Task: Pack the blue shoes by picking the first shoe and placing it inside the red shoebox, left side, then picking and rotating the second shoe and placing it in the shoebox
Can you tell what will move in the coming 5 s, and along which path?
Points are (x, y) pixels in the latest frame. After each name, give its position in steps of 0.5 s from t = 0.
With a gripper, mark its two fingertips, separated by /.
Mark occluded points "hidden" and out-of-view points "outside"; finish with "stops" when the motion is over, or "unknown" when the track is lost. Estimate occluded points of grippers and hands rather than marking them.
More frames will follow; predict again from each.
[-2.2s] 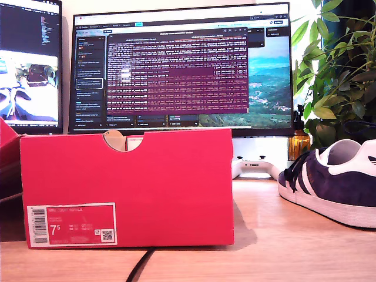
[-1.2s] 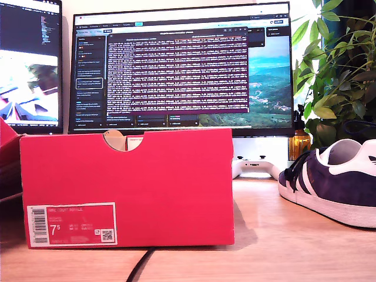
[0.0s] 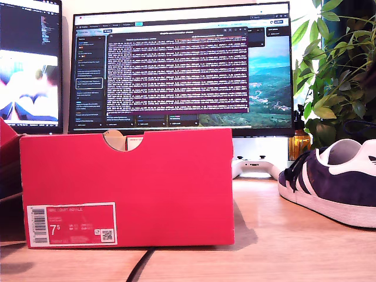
blue sneaker with white stripes: (336, 184) (336, 184) (336, 184) (335, 184) (335, 180) (319, 152) (246, 103) (185, 72) (168, 106) (151, 140) (142, 161)
red shoebox: (120, 188) (135, 187) stops
left gripper: outside (40, 207)/(40, 214) (40, 207)/(40, 214) (40, 207)/(40, 214) (39, 207)/(39, 214) (39, 210)/(39, 217) (40, 217)/(40, 223) (41, 222)/(41, 229) stops
right gripper: outside (318, 118)/(365, 122) (301, 150)/(345, 157) (305, 170)/(333, 170) (307, 183)/(322, 177) (292, 154)/(304, 149) (231, 94)/(242, 94) (179, 54)/(188, 58) (156, 92)/(166, 96) (134, 131)/(143, 135) (118, 143)/(130, 147)

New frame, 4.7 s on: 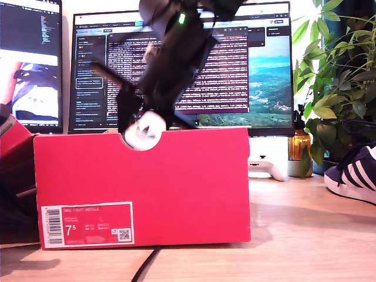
blue sneaker with white stripes: (144, 154) (140, 166) (136, 177) stops
blue sneaker with white stripes: (363, 175) (363, 175) (363, 175) (363, 175) (363, 175) (363, 175) (363, 175) (363, 175) (363, 175) (360, 172) (346, 158)
right gripper: (125, 147)/(134, 150) (114, 140)/(128, 145) (104, 134)/(122, 139) (112, 103)/(146, 108) (208, 108)/(251, 109) (290, 112)/(332, 112) (327, 89)/(364, 94) (375, 122)/(375, 118) outside outside outside

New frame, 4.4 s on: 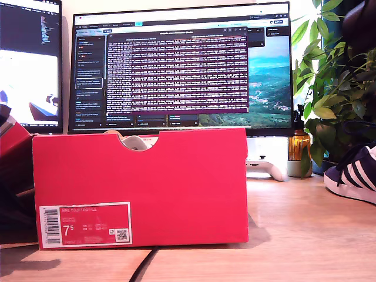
blue sneaker with white stripes: (363, 175) (349, 161) (334, 146) (320, 132) (259, 85) (198, 38) (178, 93) (202, 131) (199, 157) hidden hidden
right gripper: outside outside outside (357, 132)/(365, 129) (285, 82)/(292, 80) (212, 32)/(219, 30) (188, 93)/(195, 90) (201, 120)/(207, 117) (196, 147)/(202, 144) (194, 142)/(199, 136) (192, 136)/(196, 128)

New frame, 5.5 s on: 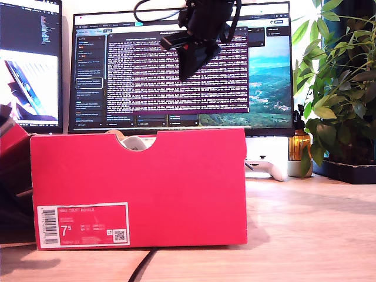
right gripper: (180, 81)/(185, 79) (197, 92)/(200, 90) (226, 88)/(230, 87) (242, 94)/(246, 94) (248, 142)/(253, 142) outside outside outside outside outside outside

